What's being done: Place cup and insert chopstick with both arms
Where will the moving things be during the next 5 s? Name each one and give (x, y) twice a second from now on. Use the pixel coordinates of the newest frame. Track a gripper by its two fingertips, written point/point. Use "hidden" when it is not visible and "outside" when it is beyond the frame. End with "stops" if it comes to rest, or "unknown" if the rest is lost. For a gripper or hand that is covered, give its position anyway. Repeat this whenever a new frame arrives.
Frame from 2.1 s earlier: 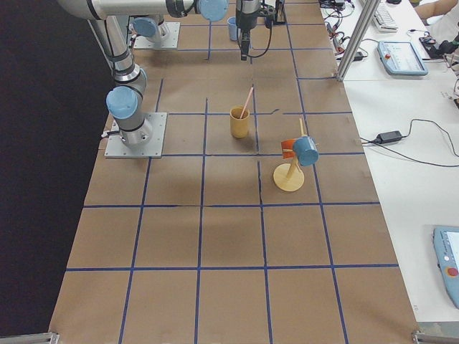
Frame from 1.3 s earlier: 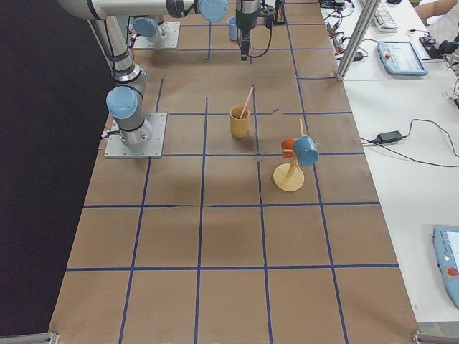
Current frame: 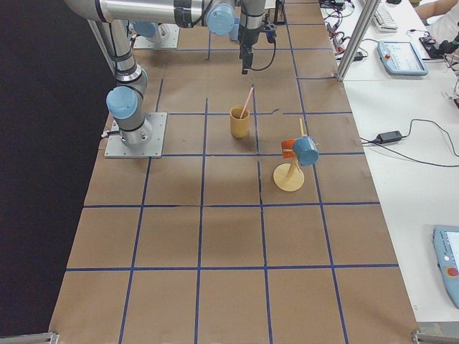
pink chopstick: (245, 107) (245, 107) (245, 107) (245, 107) (245, 107) (245, 107) (244, 107) (242, 107) (243, 105) (248, 99) (253, 86)
robot's left gripper: outside outside outside outside/(236, 0) (231, 3)/(232, 10) (229, 9)/(231, 17) (230, 14)/(231, 21) (230, 18)/(231, 22) (232, 19)/(232, 19) (239, 20)/(239, 21) (246, 32)/(246, 33)
robot's right gripper: (242, 59)/(244, 73) (242, 62)/(244, 76) (244, 74)/(247, 87) (253, 85)/(257, 97) (256, 89)/(259, 101) (251, 86)/(253, 99) (251, 88)/(253, 98) (252, 93)/(252, 96) (253, 94)/(253, 95) (257, 90)/(258, 91) (267, 69)/(267, 71)

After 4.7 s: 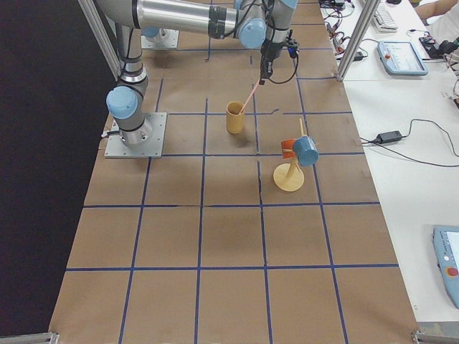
pink chopstick: (250, 96) (255, 77) (259, 59) (263, 41) (264, 38) (266, 38) (267, 38) (266, 48) (263, 48) (259, 47) (255, 53)
robot's left gripper: (243, 24)/(243, 25) (249, 40)/(249, 40) (249, 54)/(249, 55) (249, 58)/(249, 59) (255, 41)/(258, 49) (258, 10)/(259, 19) outside/(248, 1) outside stops
robot's right gripper: (261, 83)/(261, 84) (272, 54)/(273, 56) (274, 33)/(274, 35) (271, 27)/(272, 29) (272, 23)/(272, 25) (274, 24)/(274, 26) (275, 26)/(275, 28) (272, 38)/(272, 40) (269, 34)/(269, 36) (266, 34)/(266, 35) (260, 41)/(260, 42)

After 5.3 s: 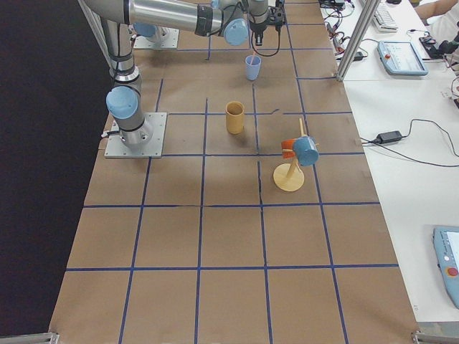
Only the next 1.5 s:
robot's right gripper: (259, 42)/(259, 45) (260, 35)/(260, 48) (257, 40)/(258, 56) (242, 47)/(243, 60)

